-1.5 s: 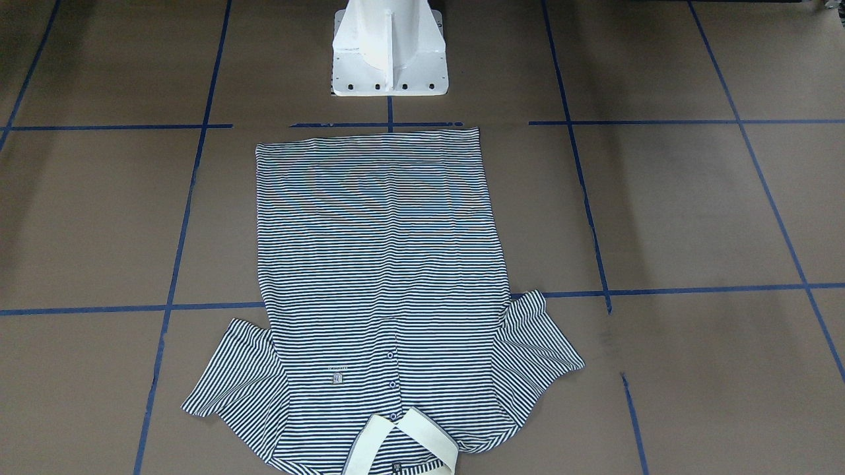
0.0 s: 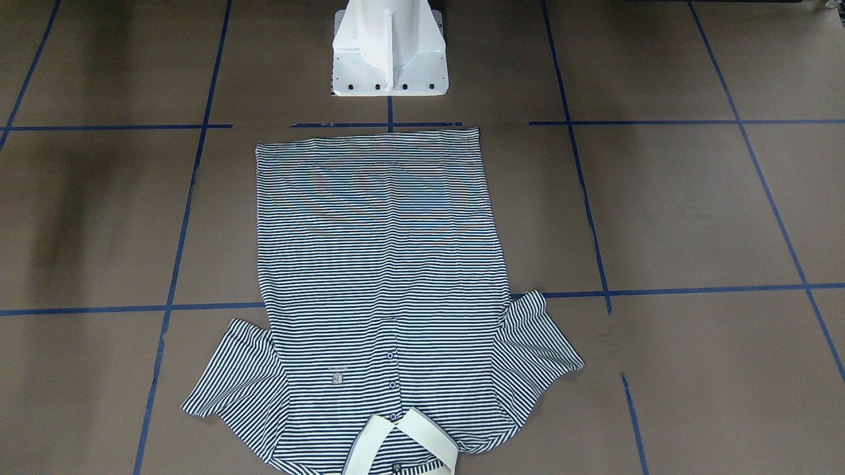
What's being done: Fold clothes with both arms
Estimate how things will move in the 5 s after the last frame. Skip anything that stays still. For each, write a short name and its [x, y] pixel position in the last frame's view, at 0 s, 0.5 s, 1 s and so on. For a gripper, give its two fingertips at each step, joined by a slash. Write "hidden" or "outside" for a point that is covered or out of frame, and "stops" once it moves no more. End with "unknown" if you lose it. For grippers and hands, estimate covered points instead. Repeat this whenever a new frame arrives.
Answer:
robot's right gripper: outside [111, 358]/[54, 374] [193, 380]/[138, 394] [215, 394]/[161, 408] [218, 397]/[170, 409] [219, 400]/[177, 410] [204, 406]/[199, 407] [216, 401]/[215, 402] [250, 368]/[249, 369] [314, 379]/[312, 379] [337, 382]/[331, 384]

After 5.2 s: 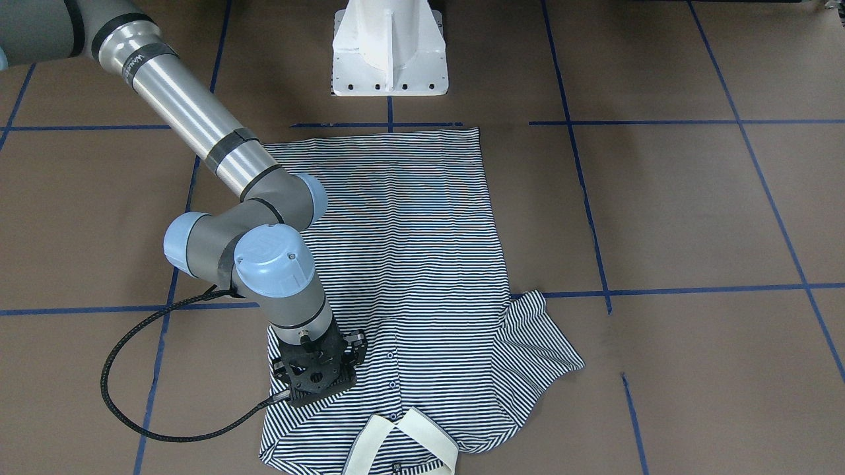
robot's left gripper: outside outside [812, 250]/[752, 242] [661, 259]/[609, 262] [618, 312]/[573, 325] [602, 353]/[557, 366] [597, 359]/[553, 371] [592, 360]/[553, 371] [588, 363]/[559, 371] [590, 365]/[562, 373] [586, 368]/[567, 373]
robot's right gripper: [348, 377]/[323, 387] [354, 370]/[302, 389] [276, 361]/[216, 378] [167, 334]/[103, 357] [117, 306]/[52, 331] [119, 295]/[55, 319] stops

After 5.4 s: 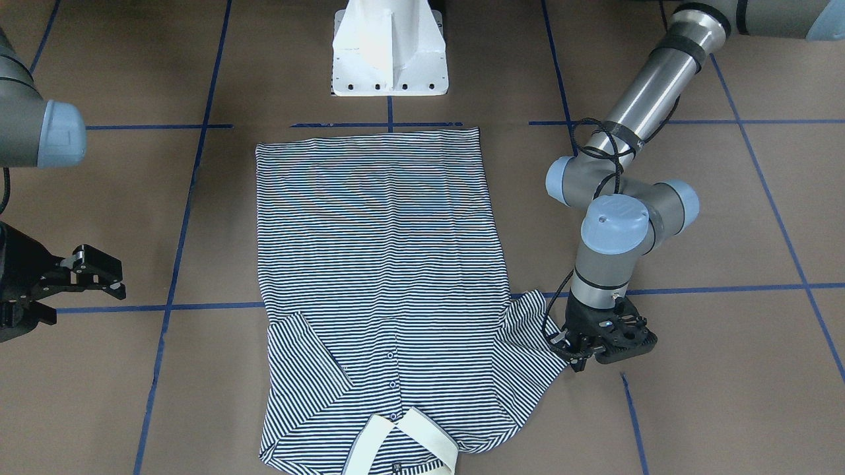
robot's left gripper: [577, 371]/[576, 371] [571, 369]/[570, 369] [536, 357]/[534, 358] [462, 362]/[461, 362] [448, 371]/[447, 371] [452, 371]/[429, 384] [501, 377]/[457, 395] [525, 333]/[482, 348] [520, 310]/[482, 331] [520, 322]/[484, 344] [501, 322]/[464, 345]

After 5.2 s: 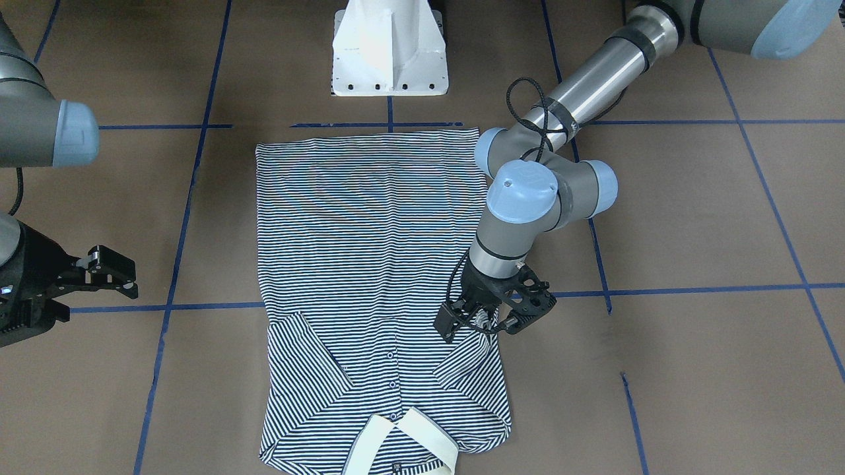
robot's left gripper: [484, 319]/[446, 341] [452, 295]/[413, 313] [466, 256]/[425, 268] [497, 184]/[456, 188] [514, 142]/[471, 144] [513, 139]/[469, 140] [511, 138]/[468, 140] [512, 138]/[468, 140] [511, 139]/[468, 140] [505, 134]/[463, 138] [478, 103]/[443, 114]
robot's right gripper: [135, 293]/[72, 315] [131, 294]/[68, 315] [132, 270]/[71, 286] [175, 190]/[122, 197] [257, 161]/[213, 165] [279, 150]/[237, 153] [280, 151]/[239, 153] [282, 153]/[245, 154] [269, 155]/[262, 155] [269, 151]/[268, 151] [274, 142]/[273, 142]

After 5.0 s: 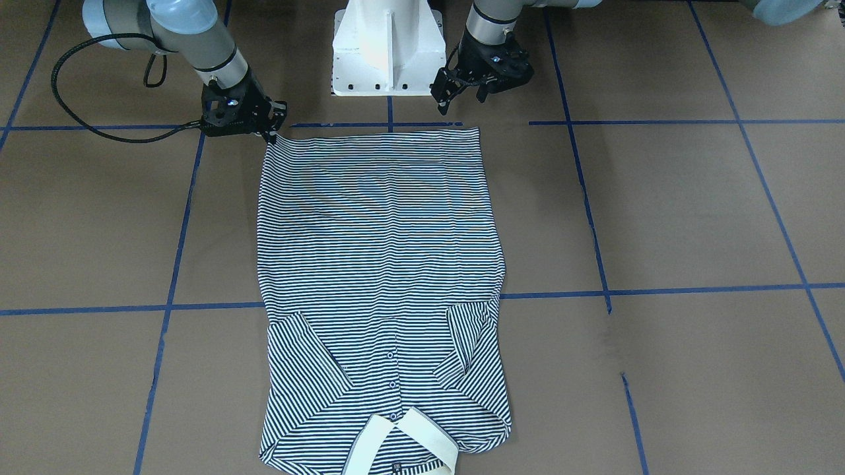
striped polo shirt with white collar: [384, 306] [384, 306] [384, 306] [384, 306] [384, 305] [384, 305] [383, 292] [381, 251] [379, 219] [381, 251] [383, 280]
robot's left gripper: [478, 104]/[442, 115] [485, 113]/[453, 128] [490, 125]/[460, 140] [488, 129]/[463, 142] [476, 139]/[472, 141] [471, 137]/[471, 138] [476, 116]/[475, 117] [478, 73]/[477, 73] [475, 51]/[475, 51] [499, 112]/[498, 112] [509, 170]/[508, 171]
robot's right gripper: [274, 142]/[273, 142] [274, 143]/[273, 143] [274, 143]/[273, 143] [273, 143]/[272, 143] [272, 141]/[271, 141] [271, 139]/[271, 140] [269, 123]/[268, 123] [255, 81]/[254, 81] [264, 82]/[263, 82] [292, 149]/[291, 149] [267, 223]/[266, 223]

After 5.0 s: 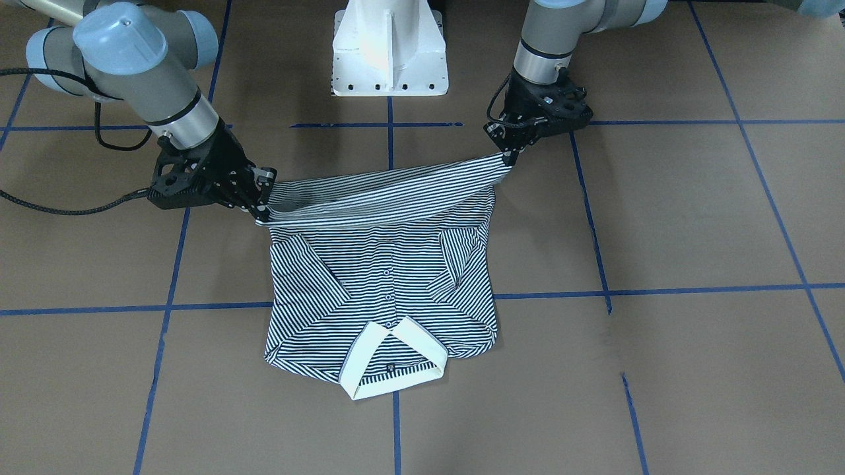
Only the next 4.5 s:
robot's left gripper: [508, 165]/[507, 165] [526, 247]/[525, 248] [543, 293]/[542, 294] [526, 311]/[525, 312] [521, 314]/[520, 315] [529, 308]/[508, 320] [538, 296]/[498, 317] [533, 290]/[493, 310] stops
robot's right gripper: [266, 216]/[265, 217] [262, 269]/[261, 269] [257, 315]/[256, 315] [254, 334]/[253, 334] [257, 337]/[256, 337] [273, 335]/[248, 333] [285, 307]/[239, 307] [291, 249]/[249, 249] [292, 233]/[256, 233] [283, 222]/[272, 221]

